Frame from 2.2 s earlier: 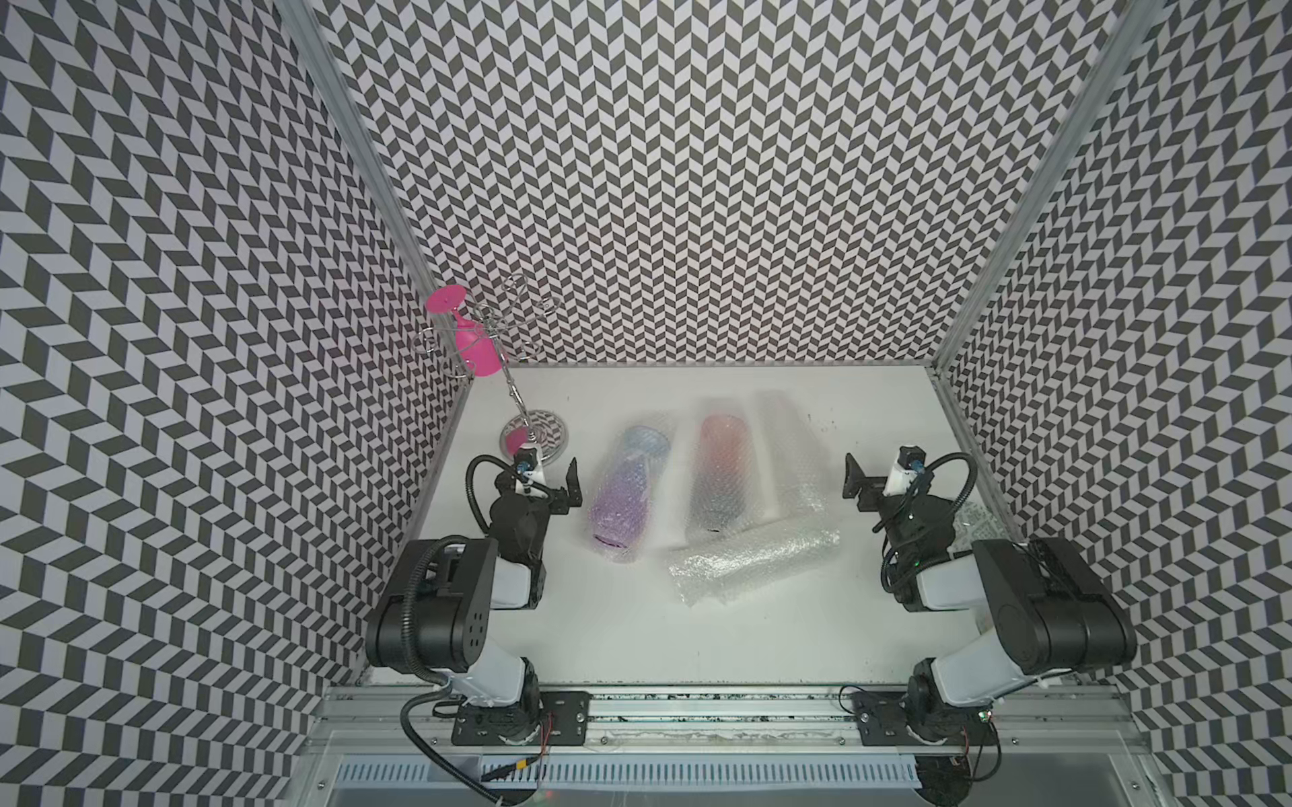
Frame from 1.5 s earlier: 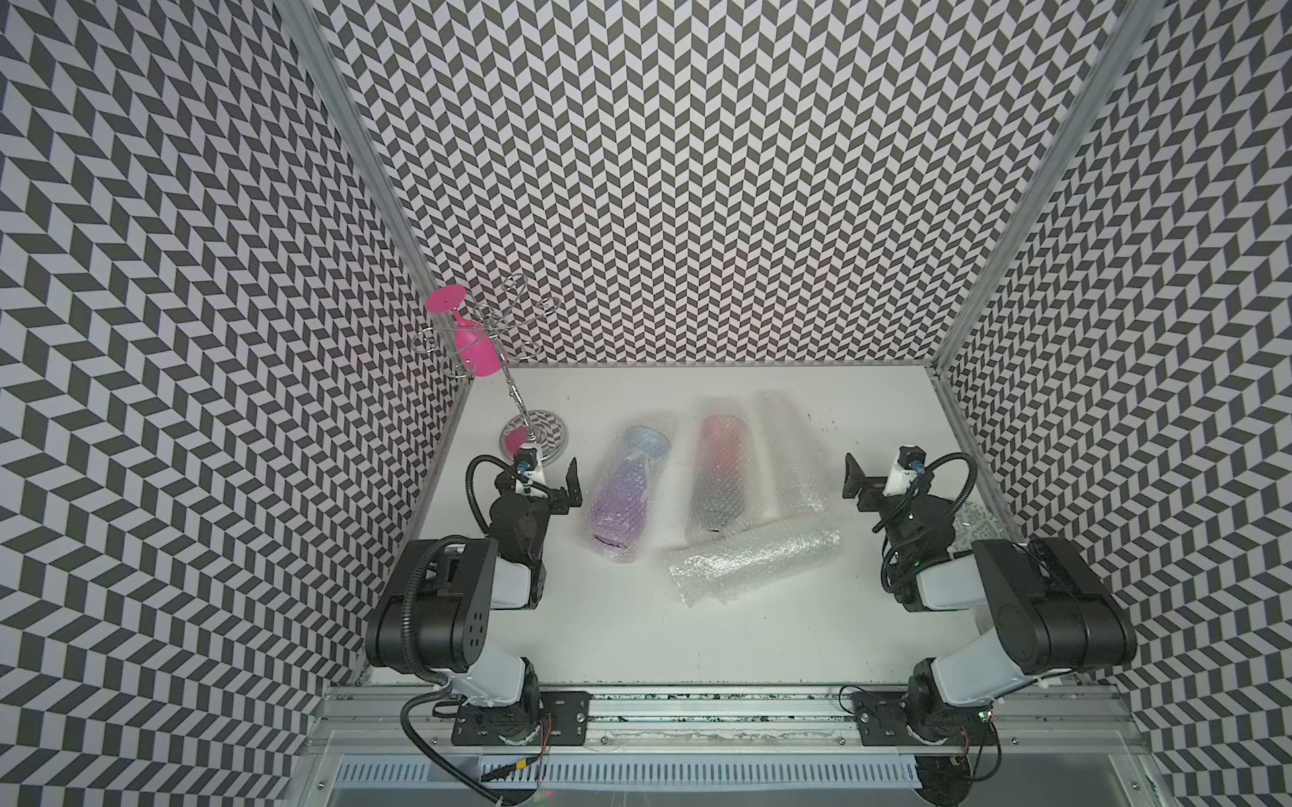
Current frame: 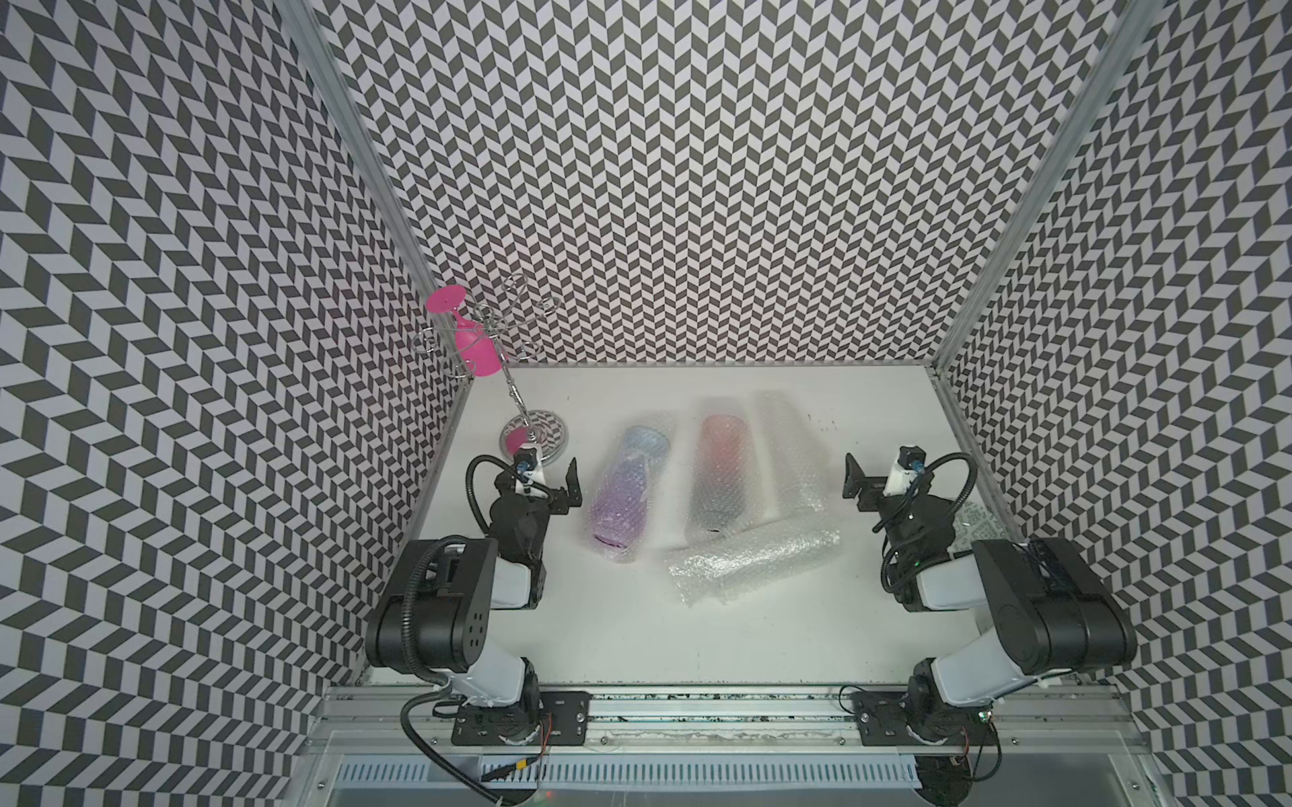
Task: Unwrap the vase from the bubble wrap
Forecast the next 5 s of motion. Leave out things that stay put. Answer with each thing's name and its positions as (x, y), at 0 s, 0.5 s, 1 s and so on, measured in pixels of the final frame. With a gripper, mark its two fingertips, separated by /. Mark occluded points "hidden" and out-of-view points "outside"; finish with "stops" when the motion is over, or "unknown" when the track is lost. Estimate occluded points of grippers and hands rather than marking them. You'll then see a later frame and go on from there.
bubble wrap sheet: (753, 559) (753, 559) (753, 559) (753, 559) (753, 559) (751, 556) (748, 543) (747, 523) stops
clear glass vase: (755, 557) (755, 557) (755, 557) (755, 557) (755, 557) (753, 554) (750, 541) (749, 518) stops
wrapped red-gray vase: (721, 472) (721, 472) (721, 472) (721, 472) (721, 472) (721, 471) (719, 464) (714, 450) stops
wrapped clear vase: (791, 456) (791, 456) (791, 456) (791, 456) (791, 456) (791, 455) (789, 445) (785, 426) stops
robot's left gripper: (524, 460)/(574, 460) (529, 440)/(581, 442) (591, 423)/(638, 429) (692, 520)/(733, 538) (705, 544)/(748, 556) (695, 524)/(733, 533) (694, 509)/(728, 515) (697, 506)/(734, 515) (703, 512)/(743, 531) (710, 543)/(739, 557) (705, 585)/(732, 597)
robot's right gripper: (849, 455)/(900, 454) (854, 420)/(908, 421) (792, 451)/(839, 455) (764, 566)/(806, 574) (759, 588)/(796, 596) (762, 568)/(797, 580) (769, 544)/(797, 554) (760, 511)/(785, 517) (767, 541)/(793, 546) (759, 550)/(780, 554) (742, 529)/(762, 531)

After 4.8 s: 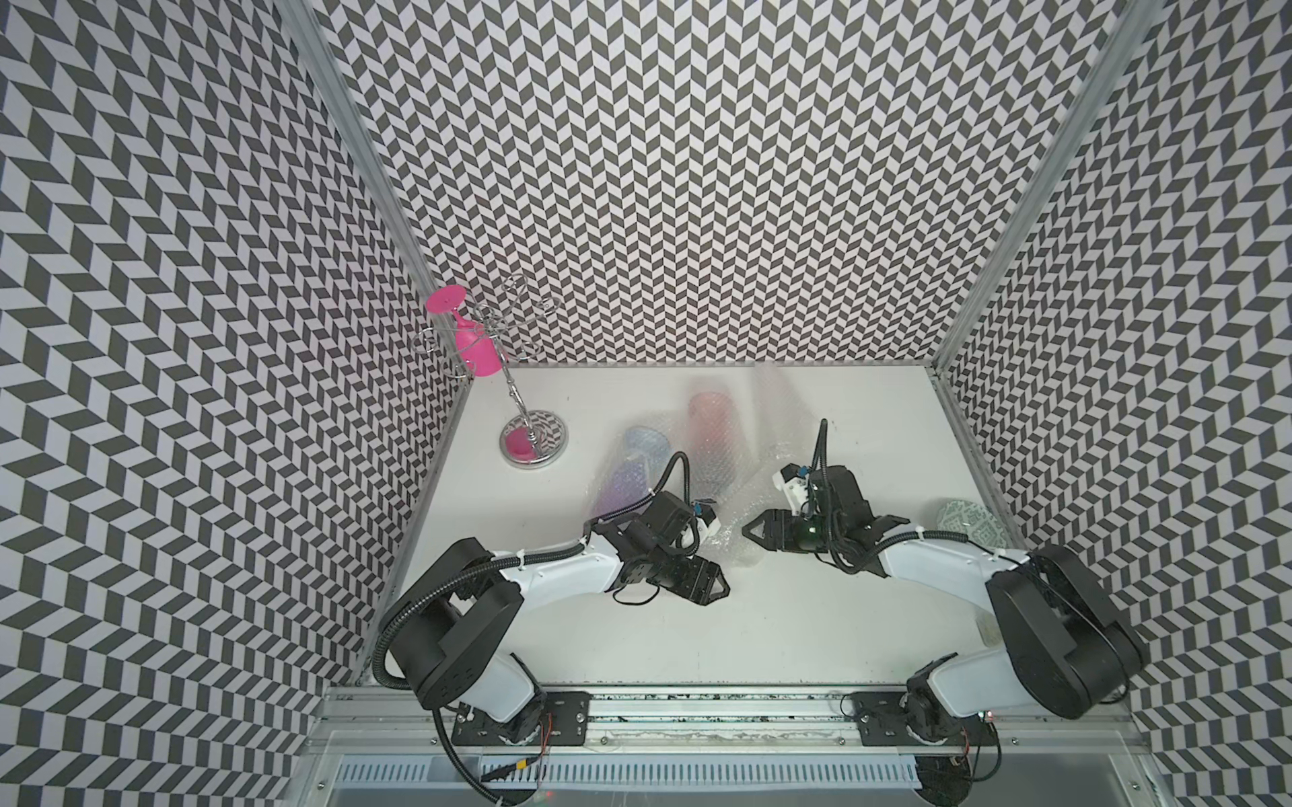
robot's left gripper: (702, 582)/(729, 593) (680, 556)/(708, 566) (684, 524)/(713, 536) (680, 539)/(707, 553) (681, 522)/(710, 534) (699, 562)/(713, 570) (719, 579)/(719, 580) (722, 584)/(723, 584) (723, 580)/(723, 580) (716, 577)/(717, 577) (713, 575)/(714, 575)
robot's right gripper: (744, 530)/(763, 533) (732, 540)/(754, 539) (737, 580)/(759, 583) (735, 579)/(756, 584) (732, 580)/(754, 584) (734, 582)/(756, 583) (730, 583)/(753, 581) (739, 583)/(745, 582) (747, 577)/(748, 577) stops

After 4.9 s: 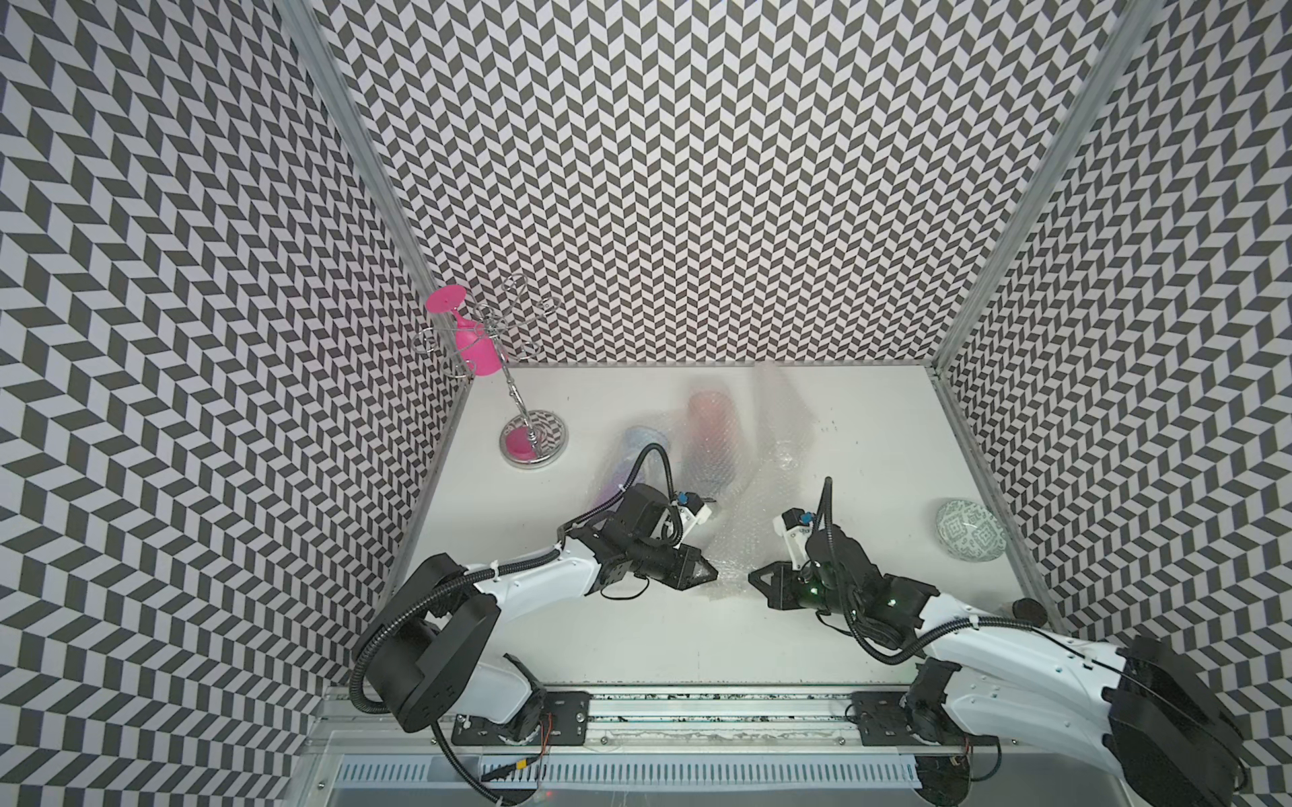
bubble wrap sheet: (749, 527) (749, 532) (748, 537) (747, 540) (748, 541) (748, 544) (745, 550) (742, 556) (734, 554) (710, 568) (698, 593)
clear glass vase: (749, 525) (747, 530) (746, 535) (745, 537) (745, 537) (745, 539) (745, 546) (743, 553) (735, 550) (709, 565) (695, 589)
robot's left gripper: (713, 574)/(714, 575) (705, 582)/(706, 583) (708, 587)/(709, 587) (713, 594)/(714, 594) (713, 594)/(714, 594) (712, 594)/(713, 595) (694, 592)/(718, 602) (732, 519)/(774, 545) (749, 507)/(789, 537) (718, 526)/(750, 548) (703, 553)/(737, 567)
robot's right gripper: (753, 576)/(754, 576) (763, 587)/(780, 588) (737, 600)/(758, 594) (735, 601)/(744, 600) (750, 598)/(752, 598) (766, 603)/(769, 603) (771, 577)/(805, 583) (805, 538)/(842, 558) (817, 528)/(855, 548) (807, 539)/(839, 552) (766, 554)/(794, 555)

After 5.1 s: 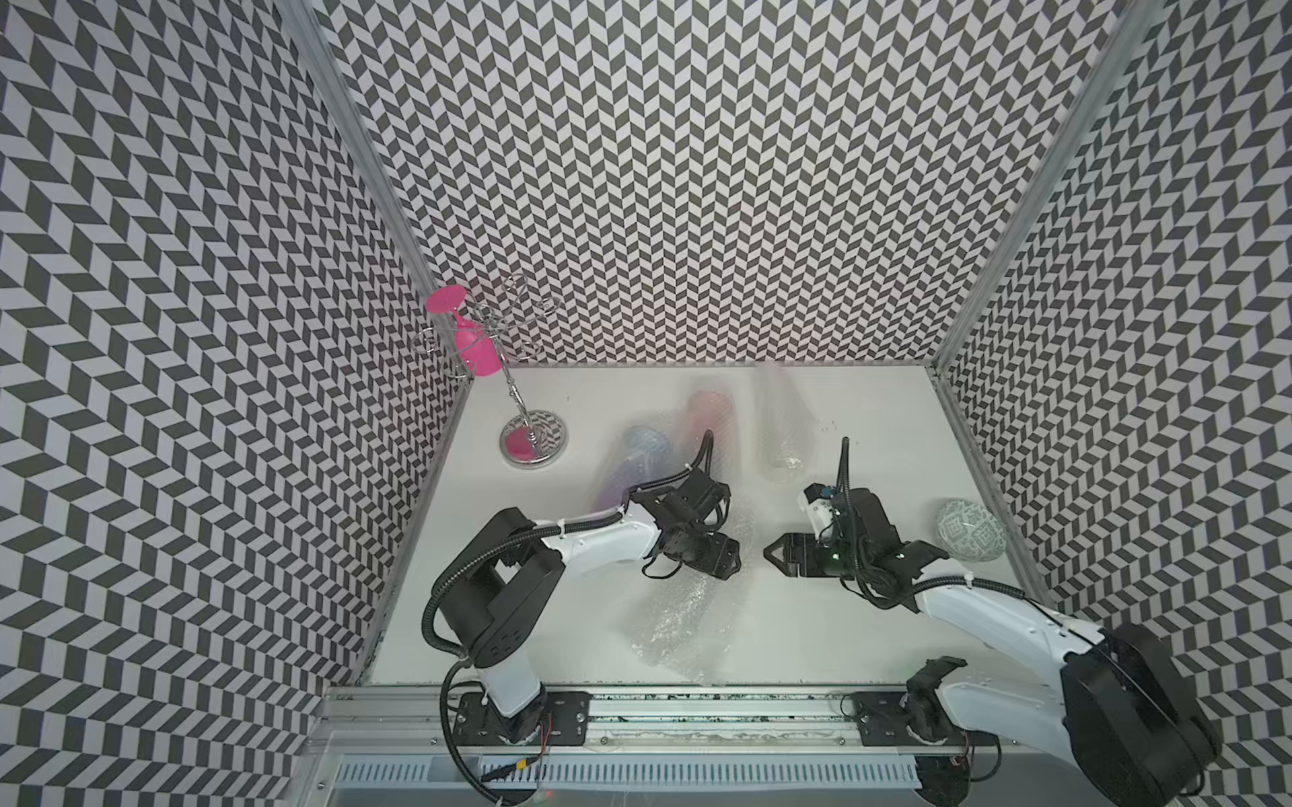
robot's right gripper: (764, 554)/(792, 554) (754, 551)/(767, 550) (753, 549)/(761, 548) (762, 543)/(763, 543) (771, 547)/(772, 547) (777, 547)/(778, 547) (763, 554)/(777, 552) (750, 558)/(767, 553) (756, 553)/(779, 548) (751, 554)/(773, 549) (755, 548)/(767, 545)

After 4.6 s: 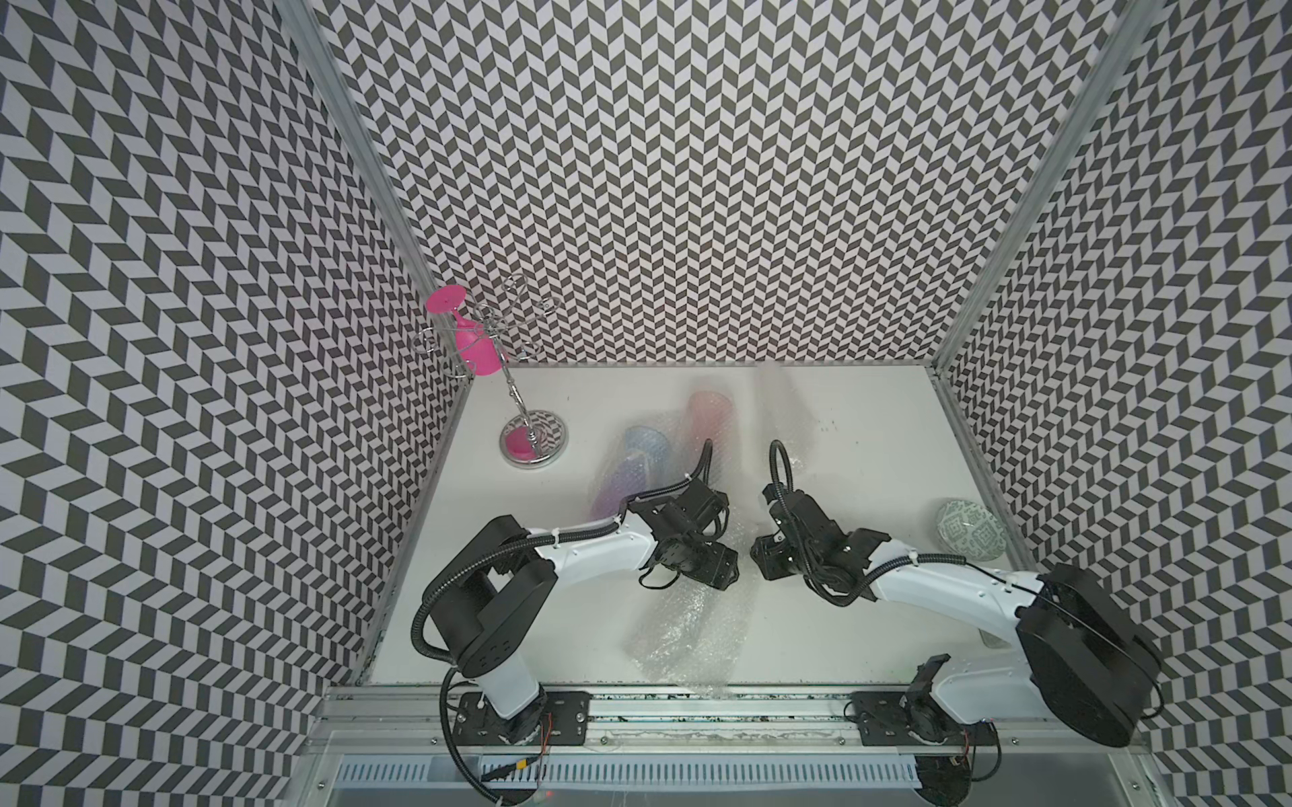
bubble wrap sheet: (698, 601) (699, 602) (700, 603) (705, 605) (711, 606) (719, 597) (731, 572) (746, 575) (765, 575) (759, 573) (747, 587)
clear glass vase: (692, 599) (694, 600) (696, 601) (701, 602) (706, 603) (710, 595) (714, 575) (716, 569) (727, 571) (707, 557) (698, 557)
robot's left gripper: (701, 565)/(736, 578) (702, 565)/(736, 579) (702, 564)/(737, 578) (708, 566)/(742, 582) (712, 567)/(746, 583) (714, 566)/(747, 582) (712, 547)/(754, 564) (699, 532)/(743, 554) (702, 551)/(744, 580) (694, 552)/(727, 564) (685, 561)/(718, 569)
robot's right gripper: (752, 552)/(769, 548) (755, 546)/(767, 543) (756, 539)/(758, 539) (770, 543)/(771, 543) (779, 545)/(780, 545) (783, 547)/(784, 547) (799, 539)/(801, 539) (814, 536)/(816, 536) (835, 515)/(836, 516) (842, 517)/(844, 518) (850, 515)/(863, 520)

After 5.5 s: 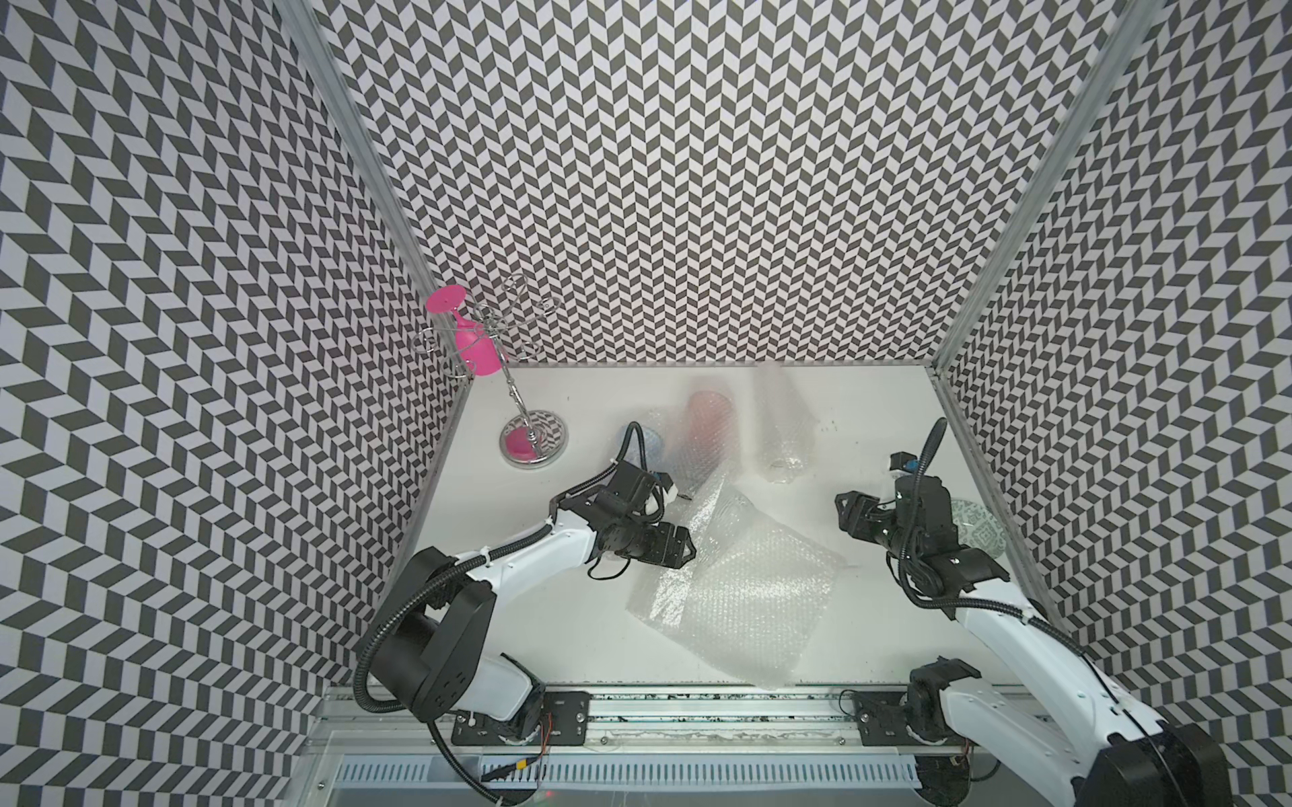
bubble wrap sheet: (737, 581) (737, 592) (736, 595) (724, 586) (720, 583) (719, 583) (719, 583) (719, 583) (719, 583) (717, 590) (715, 601)
robot's left gripper: (657, 547)/(693, 553) (667, 547)/(713, 571) (666, 524)/(711, 550) (679, 510)/(684, 512) (654, 492)/(657, 492) (637, 483)/(657, 481) (624, 481)/(641, 477) (617, 477)/(633, 472) (613, 474)/(628, 469) stops
robot's right gripper: (838, 498)/(869, 506) (802, 510)/(835, 513) (794, 510)/(827, 512) (793, 508)/(824, 508) (726, 533)/(753, 507) (708, 559)/(727, 503) (682, 581)/(680, 522) (679, 583)/(676, 528) (677, 570)/(674, 517) (675, 559)/(673, 517) (687, 556)/(687, 519)

